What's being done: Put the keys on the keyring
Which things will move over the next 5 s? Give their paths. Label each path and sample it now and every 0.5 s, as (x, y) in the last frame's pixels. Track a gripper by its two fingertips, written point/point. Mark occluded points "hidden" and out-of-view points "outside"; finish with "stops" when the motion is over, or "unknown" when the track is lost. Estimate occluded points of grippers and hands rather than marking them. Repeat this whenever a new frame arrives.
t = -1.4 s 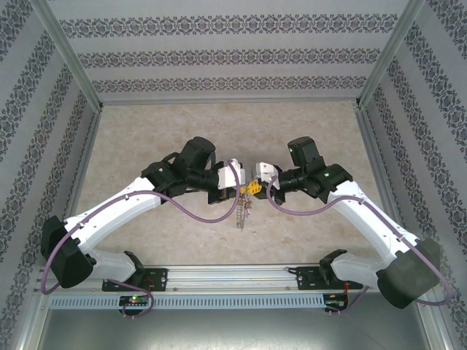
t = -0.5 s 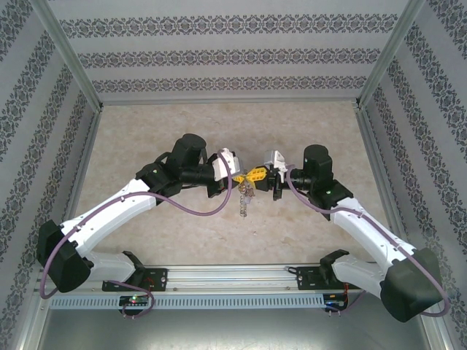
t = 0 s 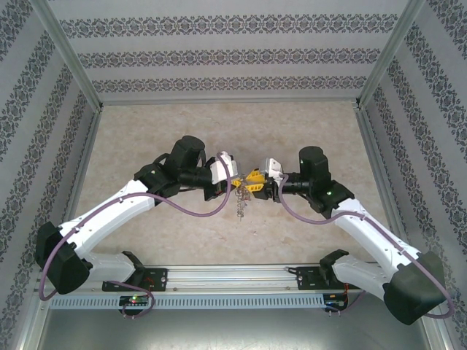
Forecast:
large metal keyring plate: (241, 197) (242, 197) (243, 198) (244, 198) (244, 198) (243, 198) (242, 198) (241, 201) (241, 199) (241, 186) (241, 182)
red-headed key: (244, 190) (245, 189) (245, 188) (246, 187) (245, 189) (245, 190) (244, 191) (244, 192) (244, 189) (244, 177) (243, 172)
key with black tag: (242, 192) (243, 192) (244, 193) (245, 193) (245, 194) (244, 194) (244, 195) (244, 197) (244, 195) (244, 182) (240, 175)
robot's left gripper: (240, 183)/(240, 183) (240, 191)/(240, 191) (241, 191)/(241, 192) (242, 181)/(242, 186) (243, 177)/(243, 177) (239, 184)/(240, 184) (239, 188)/(239, 188) (241, 188)/(241, 188) (239, 185)/(239, 189) (237, 181)/(238, 186) (224, 168)/(229, 181)
robot's right gripper: (246, 187)/(246, 180) (246, 191)/(246, 184) (243, 191)/(243, 191) (244, 181)/(244, 180) (245, 173)/(245, 173) (245, 186)/(246, 180) (244, 191)/(245, 182) (242, 189)/(242, 184) (241, 183)/(241, 183) (244, 163)/(244, 162) (243, 160)/(243, 160)

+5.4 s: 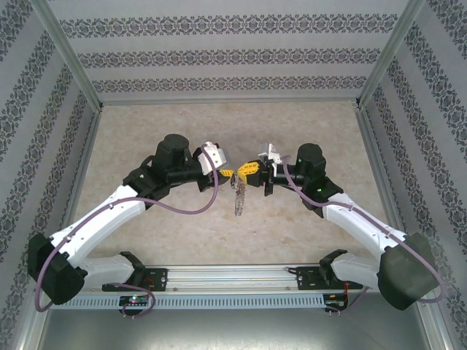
large metal keyring plate: (239, 192) (238, 193) (238, 191) (237, 190) (235, 191) (236, 186) (237, 181) (229, 179) (228, 187) (238, 183) (236, 190)
red-headed key: (242, 182) (242, 182) (242, 181) (241, 182) (239, 185) hidden hidden (235, 173) (231, 177) (231, 180) (233, 188)
key with black tag: (235, 183) (235, 184) (237, 184) (237, 185) (236, 187) hidden hidden (232, 171) (228, 178) (231, 179) (230, 185)
robot's left gripper: (229, 162)/(232, 172) (232, 163)/(235, 173) (231, 171)/(234, 183) (231, 171)/(233, 181) (232, 175)/(232, 175) (232, 171)/(232, 171) (232, 168)/(233, 171) (218, 161)/(224, 171) (224, 161)/(227, 168) (227, 166)/(228, 170) (226, 170)/(226, 171)
robot's right gripper: (238, 172)/(238, 172) (238, 173)/(238, 173) (238, 170)/(238, 169) (237, 170)/(237, 170) (236, 171)/(236, 171) (235, 161)/(235, 161) (229, 158)/(229, 157) (232, 156)/(232, 156) (229, 163)/(229, 163) (228, 164)/(228, 164) (225, 167)/(225, 167)

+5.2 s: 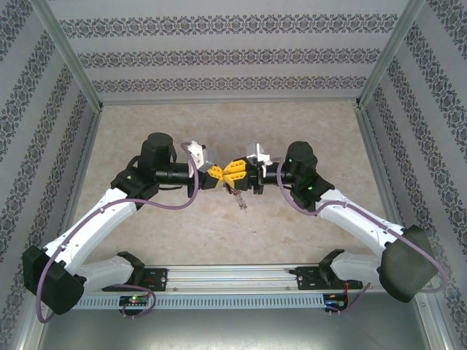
large metal keyring plate: (235, 192) (226, 201) (228, 203) (225, 205) (221, 204) (224, 196) (222, 198) (220, 201) (223, 191) (229, 177) (234, 180)
red-headed key: (234, 191) (230, 197) (230, 204) (229, 209) (225, 203) (225, 191) (224, 197) (223, 202) (226, 187) (232, 171) hidden
key with black tag: (229, 188) (225, 193) (226, 197) (225, 198) (222, 194) (221, 188) (222, 189) (221, 191) (222, 182) (225, 170) (225, 173)
robot's left gripper: (226, 177)/(226, 177) (220, 186)/(220, 186) (221, 191)/(221, 191) (222, 192)/(222, 192) (221, 185)/(221, 188) (222, 177)/(222, 178) (219, 183)/(219, 184) (219, 186)/(219, 186) (220, 170)/(221, 170) (221, 161)/(221, 161) (220, 160)/(220, 161)
robot's right gripper: (224, 178)/(224, 172) (235, 198)/(233, 189) (230, 198)/(228, 187) (225, 192)/(225, 192) (224, 184)/(224, 184) (222, 175)/(222, 175) (228, 183)/(227, 173) (224, 194)/(223, 187) (238, 188)/(243, 173) (242, 186)/(249, 171) (237, 181)/(237, 181)

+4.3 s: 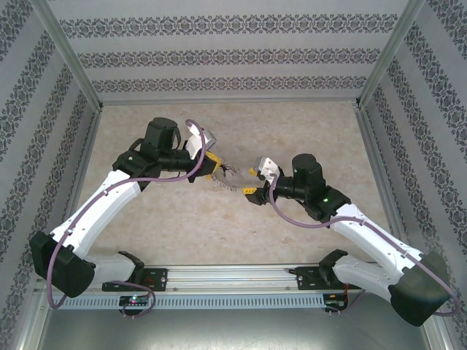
large metal keyring plate: (227, 176) (232, 179) (237, 183) (242, 186) (262, 198) (235, 195) (234, 198) (241, 193) (212, 162) (225, 193) (235, 195)
red-headed key: (232, 171) hidden hidden hidden hidden hidden (244, 181) (246, 181) (219, 149) (241, 174) (247, 176)
key with black tag: (225, 169) (225, 172) (225, 174) (225, 177) (246, 186) (225, 176) (231, 177) (236, 179) hidden (229, 166) (233, 168)
key with yellow tag: (210, 177) (216, 182) (223, 187) (229, 192) hidden (217, 199) (221, 189) hidden (196, 158) (204, 193) (212, 192)
robot's left gripper: (220, 163)/(220, 163) (221, 158)/(222, 159) (213, 157)/(218, 162) (187, 152)/(199, 159) (181, 164)/(195, 171) (182, 166)/(196, 172) (182, 165)/(196, 171) (179, 164)/(194, 170) (155, 163)/(175, 163) (151, 170)/(172, 166) (148, 173)/(171, 167)
robot's right gripper: (242, 189)/(249, 174) (237, 184)/(238, 180) (241, 181)/(241, 181) (252, 180)/(252, 180) (265, 188)/(265, 188) (242, 185)/(242, 185) (245, 188)/(246, 188) (255, 191)/(255, 191) (227, 157)/(227, 157) (242, 192)/(242, 192) (252, 185)/(261, 192)

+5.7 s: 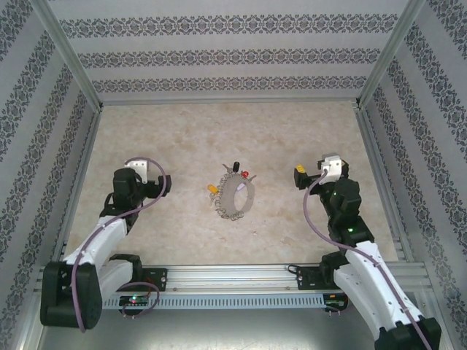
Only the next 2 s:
robot's left gripper: (141, 175)/(166, 176) (144, 168)/(168, 171) (143, 164)/(167, 165) stops
robot's right gripper: (301, 164)/(330, 159) (309, 174)/(335, 175) (305, 159)/(329, 161) stops

